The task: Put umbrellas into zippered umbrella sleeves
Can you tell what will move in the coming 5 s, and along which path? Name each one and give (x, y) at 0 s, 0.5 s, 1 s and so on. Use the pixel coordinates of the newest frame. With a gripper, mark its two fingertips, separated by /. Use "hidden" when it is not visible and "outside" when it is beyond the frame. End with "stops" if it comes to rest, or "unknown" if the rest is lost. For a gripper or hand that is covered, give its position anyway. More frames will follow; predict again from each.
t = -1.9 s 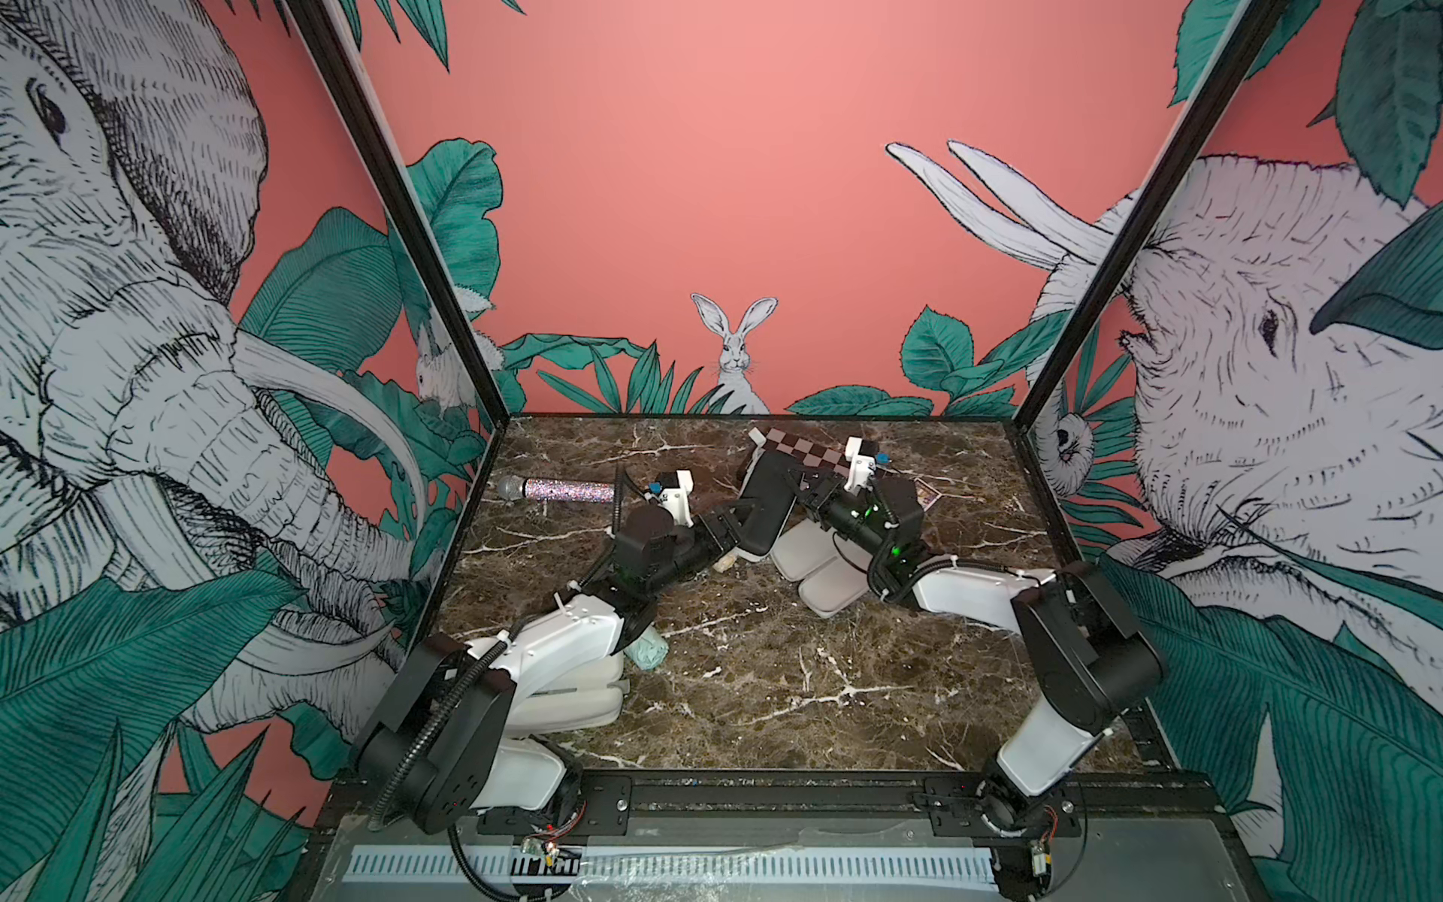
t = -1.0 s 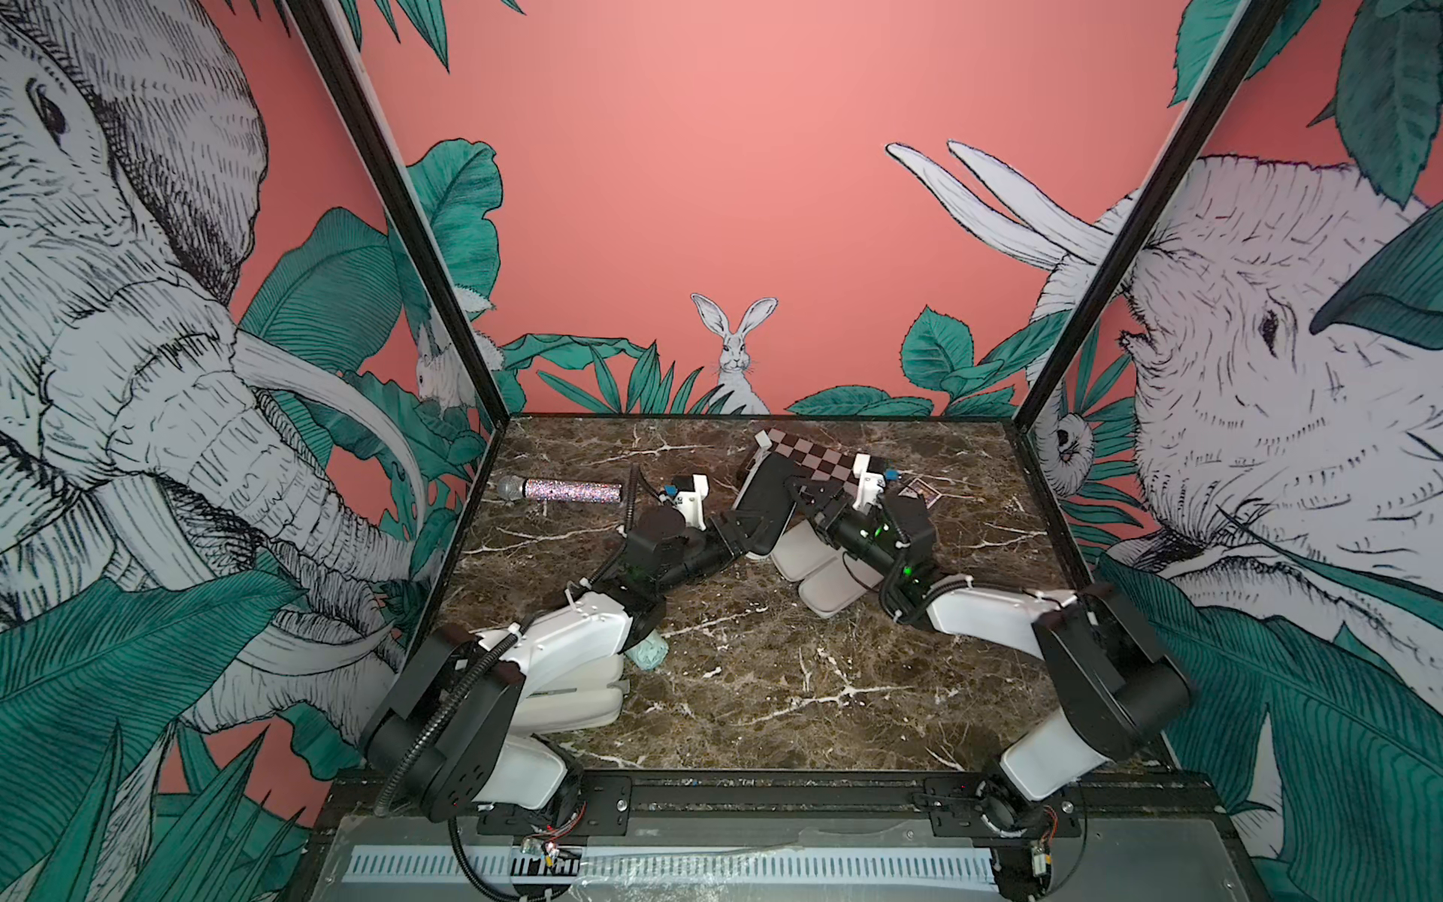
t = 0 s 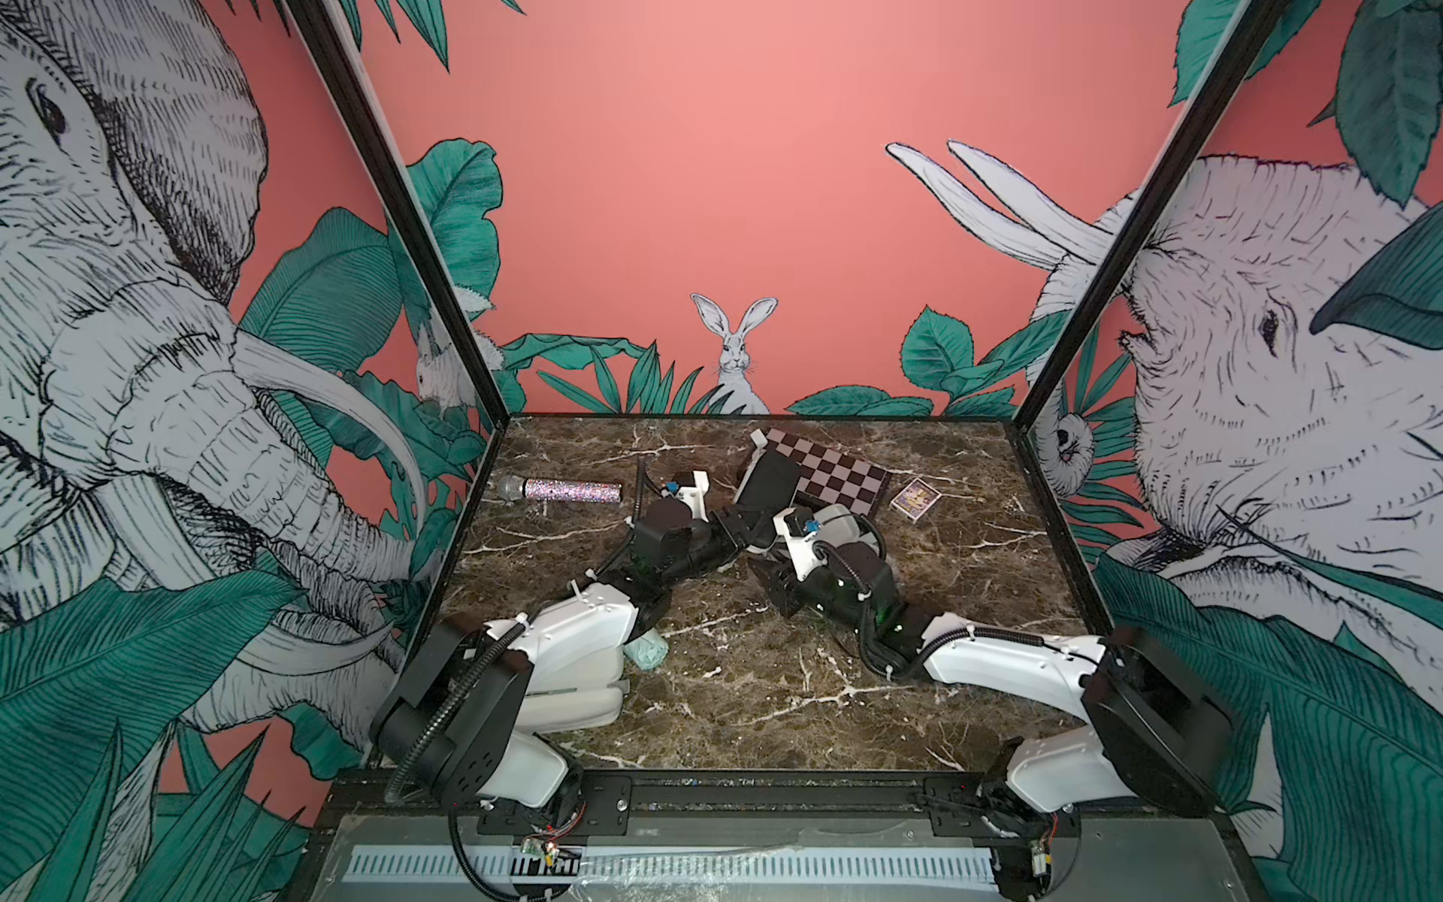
black zippered umbrella sleeve: (764, 496) (762, 500) (763, 513) (765, 527) (767, 543) (768, 549) (767, 538) (760, 515) (735, 499) (729, 492) (728, 486)
robot's left gripper: (759, 523)/(770, 513) (758, 521)/(768, 511) (750, 525)/(761, 516) (749, 549)/(759, 540) (751, 560)/(761, 553) (751, 567)/(760, 561) (747, 559)/(757, 554) (742, 531)/(757, 522) (707, 538)/(736, 517) (710, 505)/(737, 484) (719, 485)/(732, 475)
robot's right gripper: (746, 563)/(763, 550) (753, 556)/(759, 552) (755, 560)/(756, 559) (796, 537)/(797, 536) (812, 515)/(814, 514) (827, 517)/(858, 502) (788, 512)/(800, 514) (786, 487)/(788, 490) (778, 473)/(781, 480) (755, 483)/(759, 492) (758, 485)/(760, 496)

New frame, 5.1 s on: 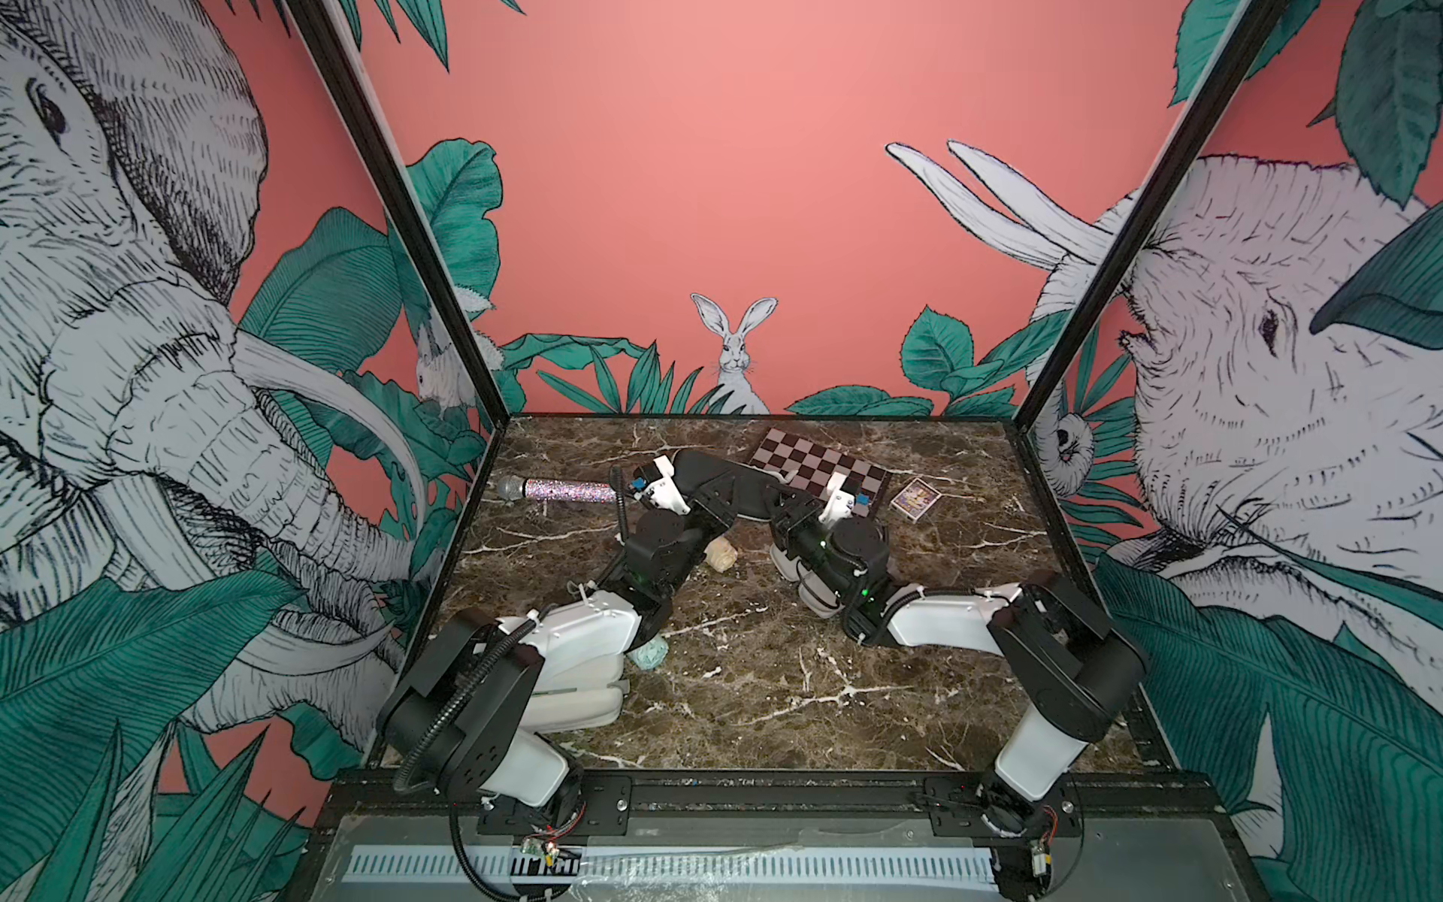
black zippered umbrella sleeve: (728, 485) (728, 483) (728, 481) (730, 482) (732, 484) (734, 490) (736, 496) (738, 495) (744, 518) (751, 528) (752, 530)
robot's left gripper: (724, 480)/(732, 473) (701, 475)/(711, 465) (726, 478)/(734, 468) (733, 483)/(741, 472) (737, 487)/(744, 476) (738, 488)/(745, 478) (734, 501)/(741, 491) (744, 499)/(752, 492) (751, 515)/(760, 509) (755, 536)/(764, 530) (757, 532)/(766, 527)
robot's right gripper: (760, 483)/(763, 500) (790, 511)/(806, 510) (761, 536)/(774, 526) (759, 532)/(770, 522) (766, 529)/(779, 517) (771, 528)/(771, 527) (787, 525)/(788, 524) (786, 515)/(787, 514) (788, 515)/(804, 503) (800, 520)/(829, 508) (751, 546)/(763, 544)

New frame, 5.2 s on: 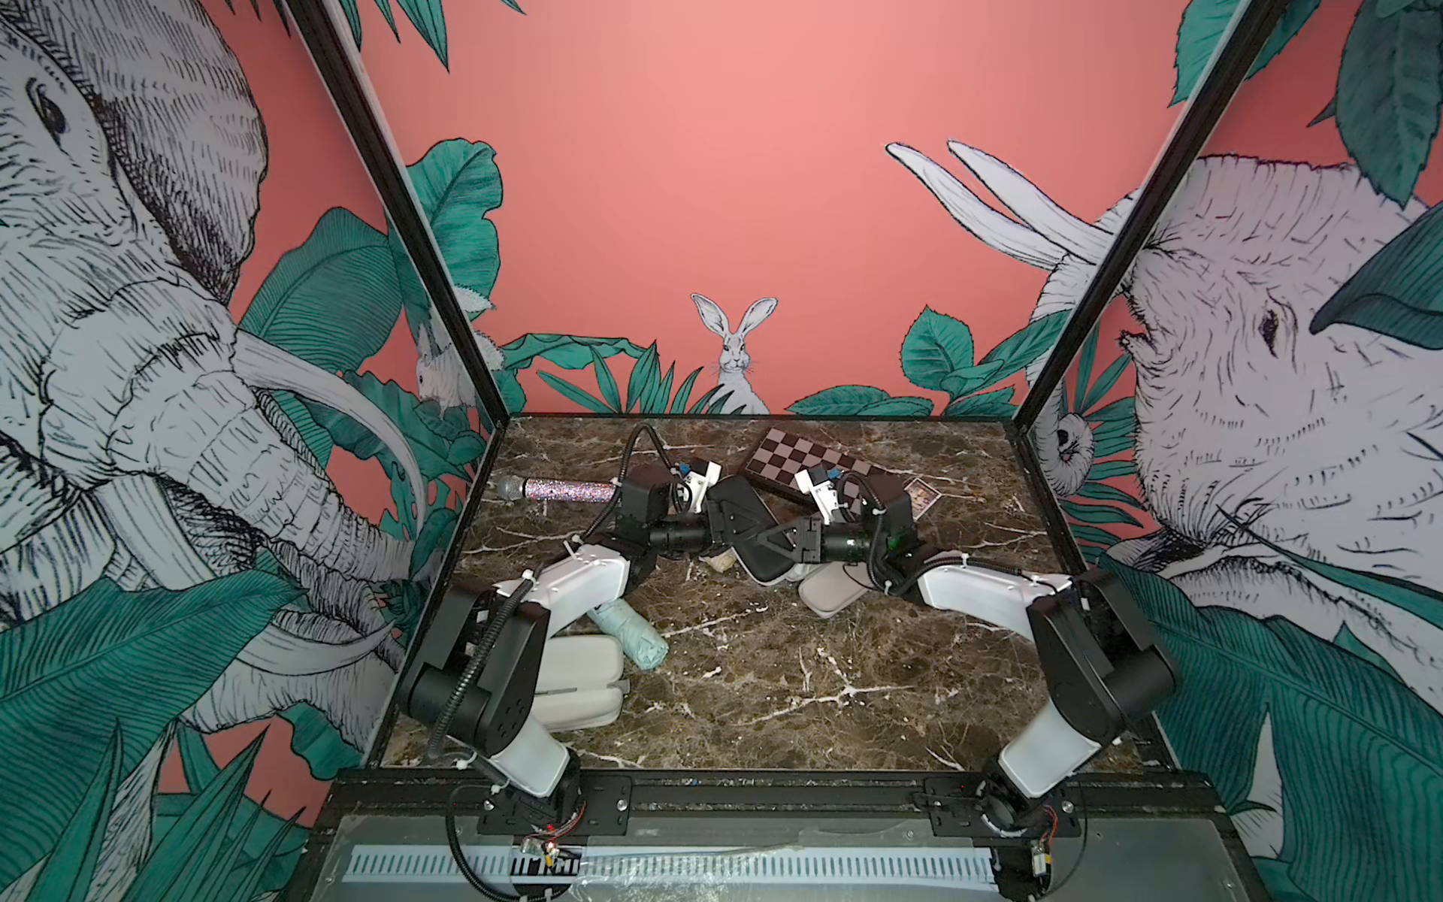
black zippered umbrella sleeve: (751, 530) (737, 579) (719, 638) stops
mint green folded umbrella: (625, 627) (625, 627) (625, 627) (625, 627) (625, 627) (628, 624) (695, 565) (777, 556) (851, 585) (893, 611) (887, 631)
mint green sleeve with grey lining: (832, 561) (832, 561) (832, 561) (832, 561) (832, 561) (832, 561) (832, 561) (832, 563) (832, 565) (835, 581) (844, 615)
robot's left gripper: (754, 530)/(765, 524) (686, 510)/(708, 496) (637, 530)/(670, 517) (603, 538)/(641, 528) (547, 544)/(585, 528) (543, 543)/(580, 526) (550, 525)/(588, 510) (718, 495)/(755, 502) (776, 522)/(807, 530) (780, 577)/(785, 577) (798, 628)/(803, 627)
robot's right gripper: (756, 541)/(763, 542) (748, 597)/(758, 601) (719, 635)/(748, 643) (728, 592)/(767, 581) (619, 617)/(653, 590) (605, 631)/(637, 606) (647, 590)/(669, 577) (835, 540)/(859, 546) (874, 569)/(898, 578) (878, 586)/(902, 594) (864, 619)/(889, 623)

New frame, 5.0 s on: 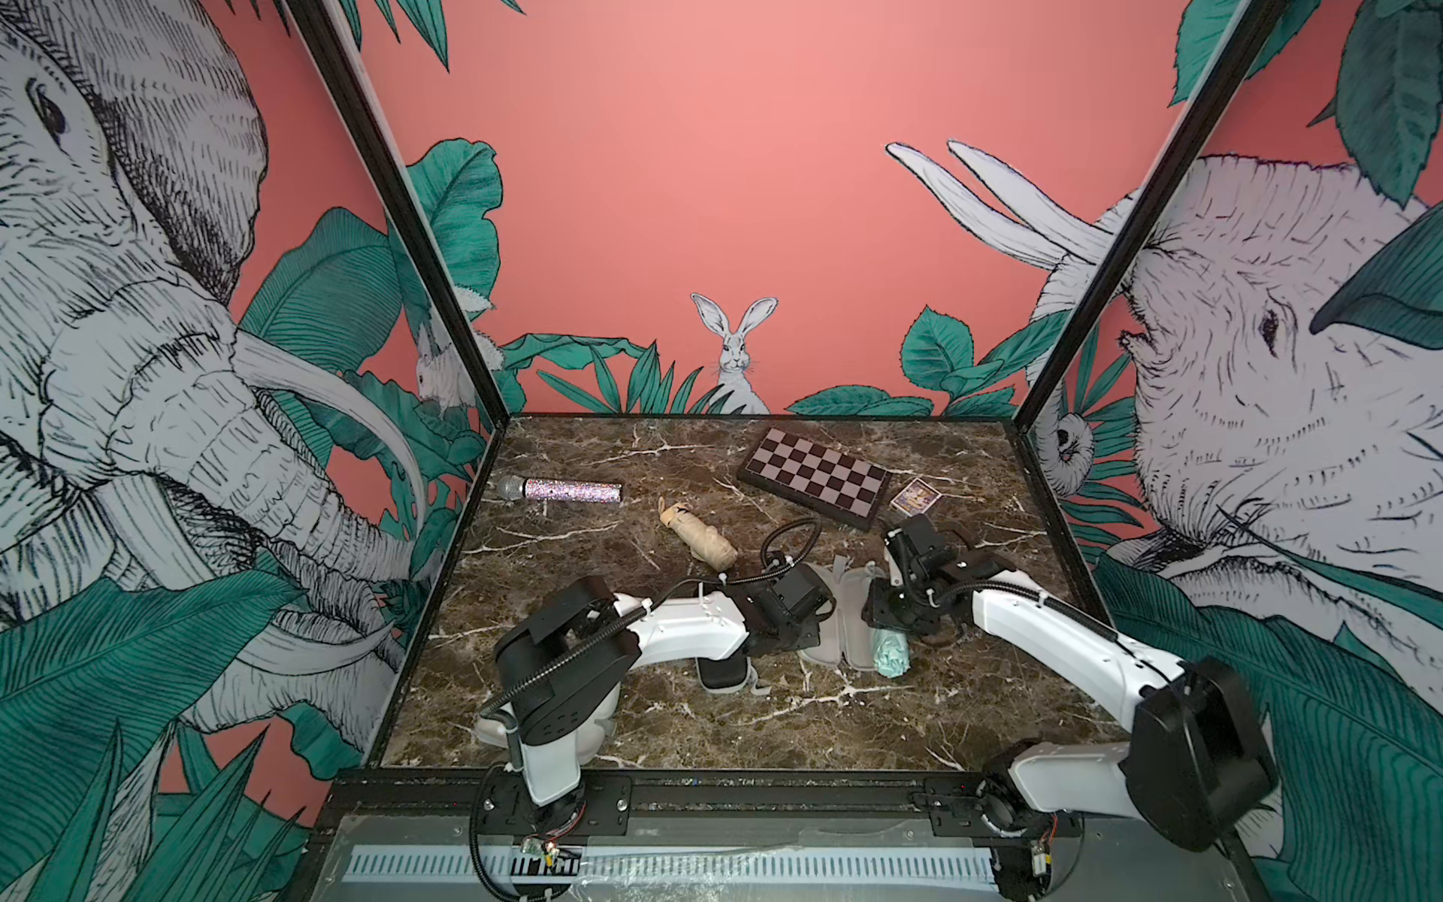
robot's left gripper: (800, 629)/(804, 628) (804, 628)/(808, 627) (812, 630)/(813, 630) (812, 630)/(814, 630) (815, 625)/(816, 625) (814, 623)/(818, 623) (825, 591)/(860, 590) (778, 568)/(818, 567) (802, 595)/(848, 585) (889, 584)/(933, 580) (899, 578)/(935, 575)
robot's right gripper: (865, 615)/(889, 620) (852, 623)/(876, 625) (853, 607)/(893, 604) (864, 646)/(897, 645) (867, 632)/(888, 632) (860, 627)/(890, 624) (893, 582)/(929, 591) (893, 596)/(928, 609) (893, 597)/(930, 611) (909, 596)/(947, 612) (890, 601)/(926, 615)

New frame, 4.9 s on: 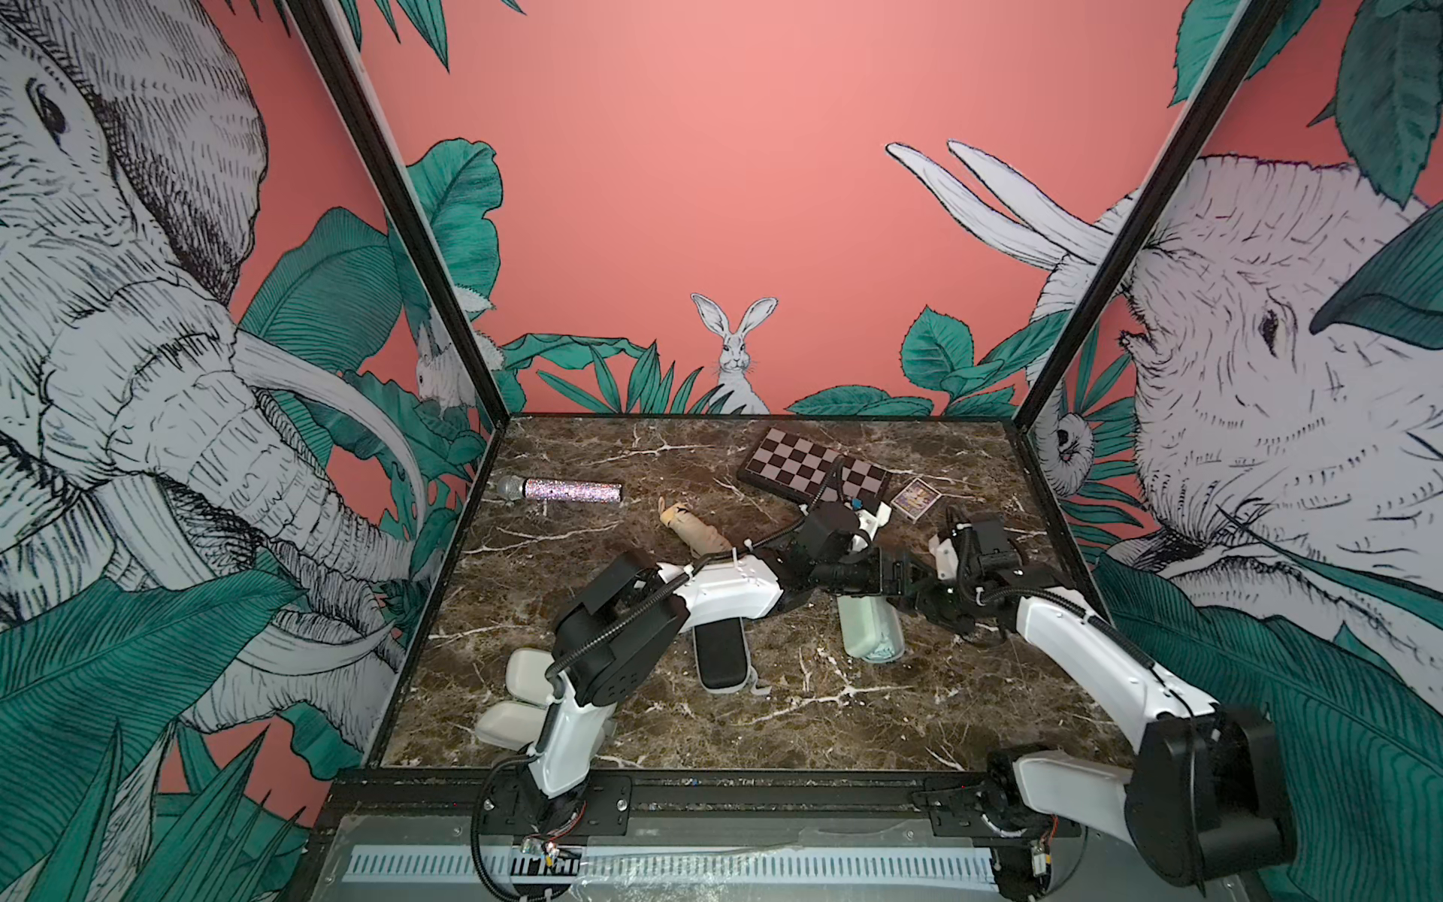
mint green folded umbrella: (870, 611) (870, 611) (870, 611) (879, 615) (888, 619) (895, 623) (897, 625) hidden hidden hidden hidden
robot's left gripper: (894, 576)/(932, 573) (899, 549)/(932, 547) (749, 522)/(786, 514) (793, 603)/(819, 602) (837, 592)/(861, 591) (836, 603)/(860, 601) (862, 618)/(890, 619) (846, 611)/(882, 612) (833, 605)/(872, 617) (842, 616)/(864, 622) (819, 603)/(845, 601)
robot's right gripper: (887, 599)/(923, 613) (875, 602)/(920, 612) (878, 601)/(923, 609) (883, 598)/(927, 607) (878, 599)/(921, 611) (894, 586)/(938, 602) (895, 592)/(937, 614) (898, 617)/(926, 635) (873, 599)/(895, 620) (858, 576)/(881, 601) (857, 579)/(867, 588)

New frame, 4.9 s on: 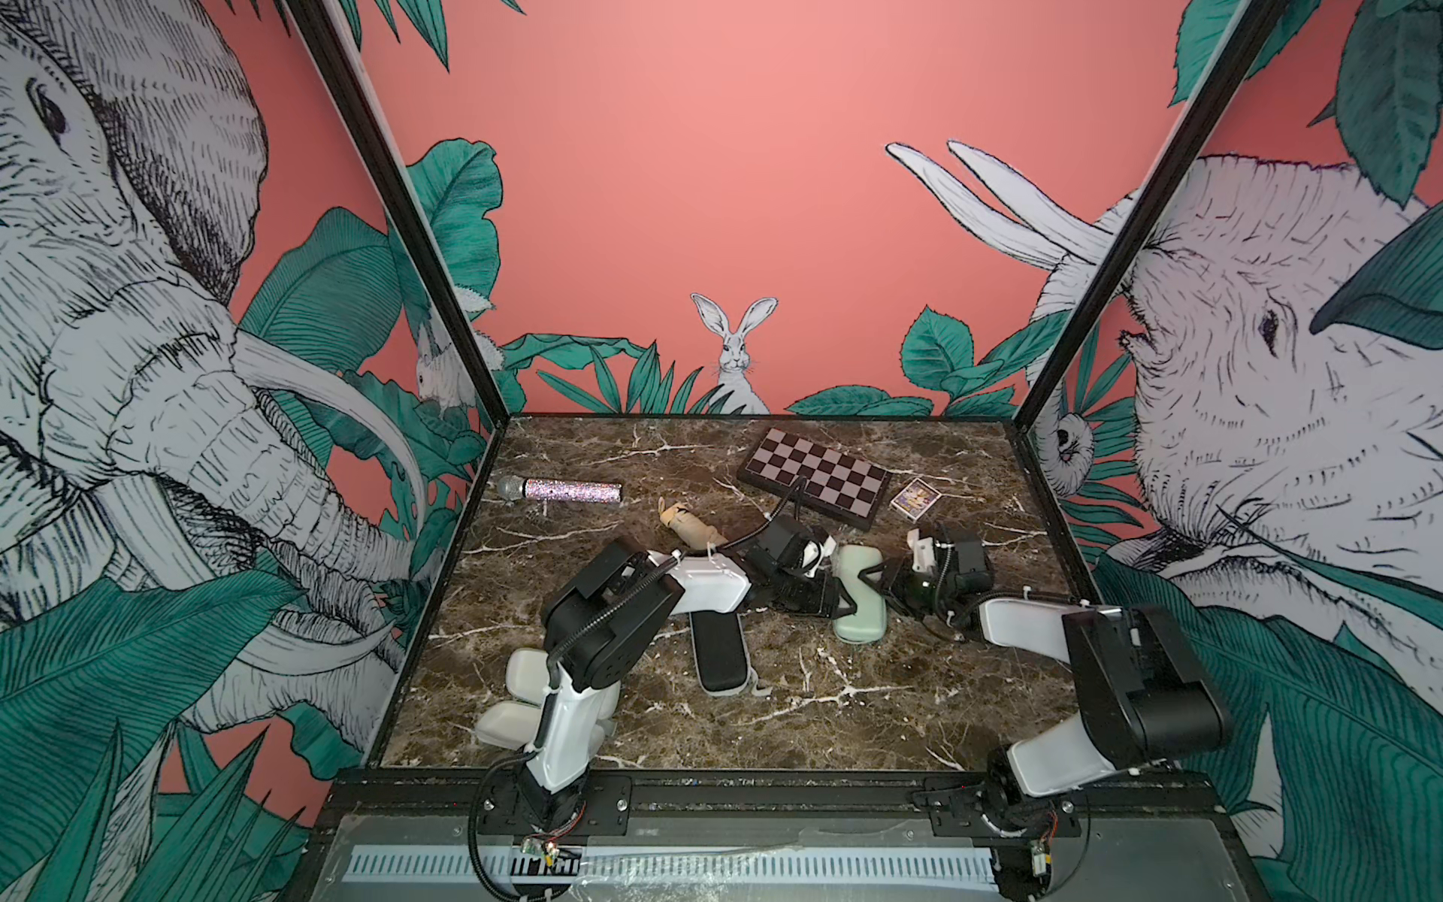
mint green sleeve with grey lining: (859, 593) (852, 600) (848, 586) (843, 577) (839, 575) (835, 560) (832, 552) (810, 537) (796, 541) (781, 540) (748, 520)
robot's left gripper: (831, 608)/(854, 608) (806, 592)/(837, 579) (824, 595)/(848, 583) (833, 584)/(851, 573) (832, 578)/(844, 569) (829, 563)/(838, 553) (823, 561)/(838, 543) (774, 530)/(791, 505) (774, 537)/(790, 514) (781, 522)/(788, 508) (720, 509)/(731, 495)
robot's right gripper: (859, 578)/(869, 587) (854, 585)/(861, 594) (855, 570)/(859, 578) (851, 562)/(855, 569) (846, 555)/(859, 577) (838, 572)/(851, 595) (833, 570)/(838, 582) (819, 552)/(822, 559) (806, 558)/(807, 565) (804, 556)/(807, 571) (822, 563)/(836, 577)

